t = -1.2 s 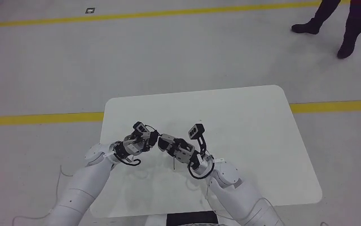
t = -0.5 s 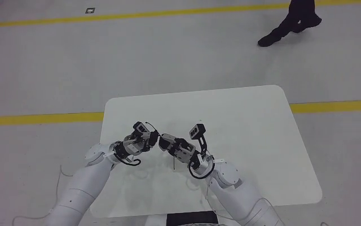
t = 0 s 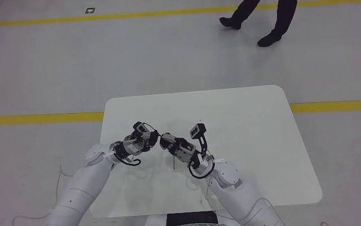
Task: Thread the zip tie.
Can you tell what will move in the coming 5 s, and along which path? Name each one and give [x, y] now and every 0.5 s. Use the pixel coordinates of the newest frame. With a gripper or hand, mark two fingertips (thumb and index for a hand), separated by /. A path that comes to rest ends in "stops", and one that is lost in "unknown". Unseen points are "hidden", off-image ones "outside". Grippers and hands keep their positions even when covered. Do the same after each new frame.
black zip tie: [153, 129] [155, 132] [159, 134] [161, 135] [163, 135] [164, 135] [165, 135] [166, 135] [164, 136] [162, 137] [160, 138]
robot's right gripper: [162, 135]/[161, 136] [164, 135]/[164, 135] [167, 134]/[167, 134] [169, 134]/[169, 134] [171, 133]/[171, 133] [174, 132]/[174, 133] [175, 132]/[175, 132] [177, 133]/[177, 133] [178, 133]/[178, 133] [179, 132]/[179, 133] [186, 132]/[185, 133]

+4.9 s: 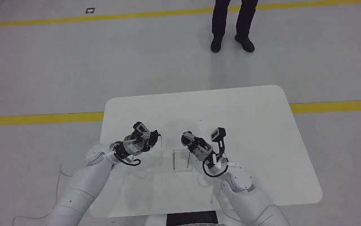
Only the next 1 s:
robot's right gripper: [183, 133]/[183, 133] [200, 125]/[188, 138] [204, 123]/[189, 137]

